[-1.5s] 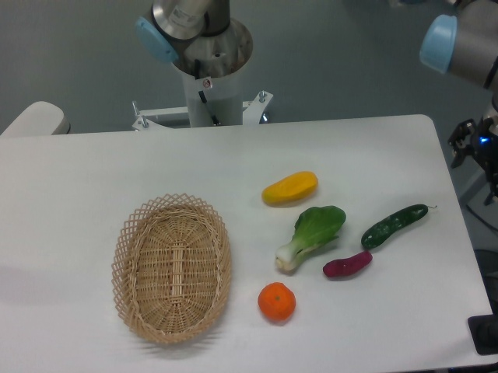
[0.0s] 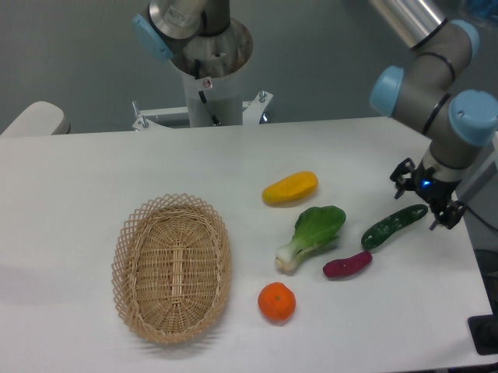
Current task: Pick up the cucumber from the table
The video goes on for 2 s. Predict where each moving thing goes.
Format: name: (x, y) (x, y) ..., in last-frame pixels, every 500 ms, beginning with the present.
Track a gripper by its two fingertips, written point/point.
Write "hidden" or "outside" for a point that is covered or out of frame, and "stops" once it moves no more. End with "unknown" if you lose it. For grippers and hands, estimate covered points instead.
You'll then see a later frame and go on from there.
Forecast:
dark green cucumber: (394, 225) (394, 225) (394, 225) (391, 221) (405, 220)
gripper: (434, 225)/(401, 197) (418, 228)/(387, 201) (409, 228)/(377, 204) (399, 226)/(383, 214) (409, 224)/(400, 218)

